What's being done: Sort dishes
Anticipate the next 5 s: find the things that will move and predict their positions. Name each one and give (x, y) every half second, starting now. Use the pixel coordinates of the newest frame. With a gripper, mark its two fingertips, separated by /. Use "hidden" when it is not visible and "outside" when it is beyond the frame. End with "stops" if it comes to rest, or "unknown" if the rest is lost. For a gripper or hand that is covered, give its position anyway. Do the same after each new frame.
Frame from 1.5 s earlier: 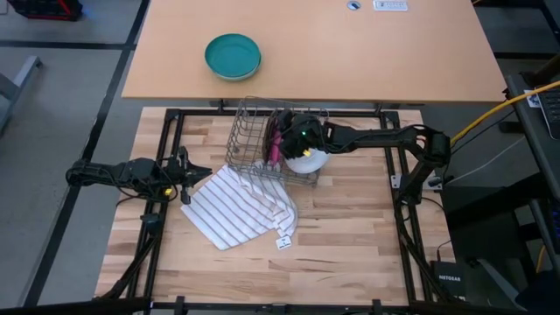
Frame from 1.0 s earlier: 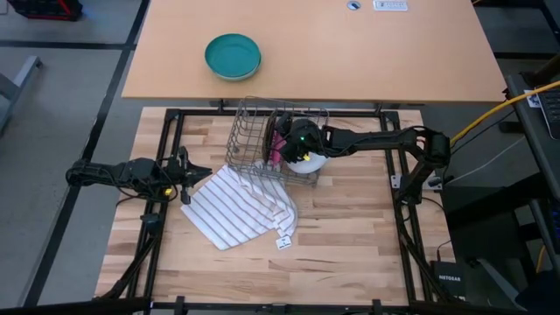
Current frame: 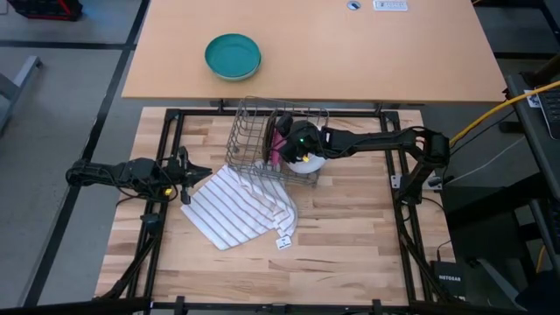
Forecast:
robot's right gripper: (281, 135)/(275, 127) (286, 129)/(281, 121) (292, 123)/(286, 115) (301, 116)/(294, 110) (325, 106)/(322, 97) (342, 149)/(339, 136) (338, 164)/(334, 152) (336, 166)/(333, 155) (335, 167)/(331, 156) (320, 162)/(317, 150) (308, 163)/(305, 152)

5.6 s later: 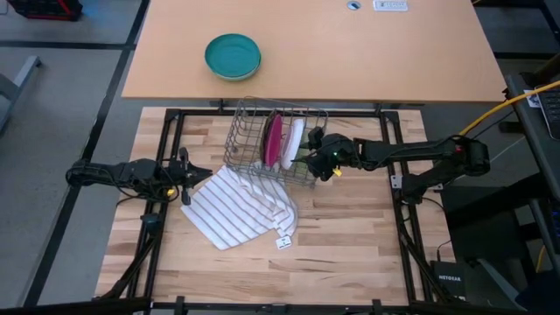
robot's left gripper: (212, 172)/(212, 174) (212, 172)/(212, 174) (212, 172)/(212, 174) (212, 172)/(212, 173) (206, 162)/(206, 164) (209, 166)/(209, 168) stops
robot's right gripper: (302, 157)/(299, 146) (300, 158)/(296, 147) (294, 155)/(292, 144) (291, 147)/(290, 136) (335, 141)/(336, 126) (349, 160)/(353, 146) (345, 168)/(348, 155) (347, 160)/(352, 148) (349, 164)/(352, 153) stops

